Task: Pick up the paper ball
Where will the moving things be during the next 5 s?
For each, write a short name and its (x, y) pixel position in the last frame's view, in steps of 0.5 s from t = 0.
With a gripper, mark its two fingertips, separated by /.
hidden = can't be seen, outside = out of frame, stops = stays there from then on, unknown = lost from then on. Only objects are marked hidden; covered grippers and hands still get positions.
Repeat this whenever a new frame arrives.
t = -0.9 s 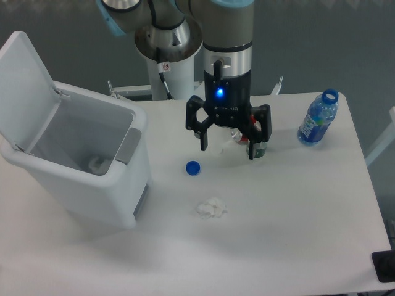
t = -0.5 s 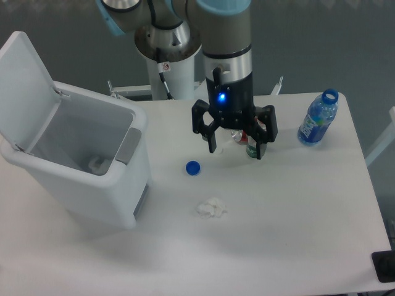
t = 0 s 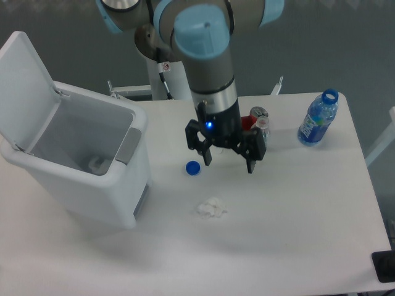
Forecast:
white crumpled paper ball: (212, 208) (212, 208) (212, 208) (212, 208) (212, 208) (212, 208) (211, 209) (212, 210) (214, 214) (218, 214) (216, 201)
gripper: (247, 170)/(209, 163) (233, 188)/(199, 177) (230, 201)/(200, 186) (226, 204)/(198, 189) (227, 208)/(202, 191) (226, 207)/(202, 191) (220, 203)/(208, 195) (215, 199)/(214, 199) (219, 201)/(219, 201) (220, 203)/(220, 203) (216, 189)/(216, 189)

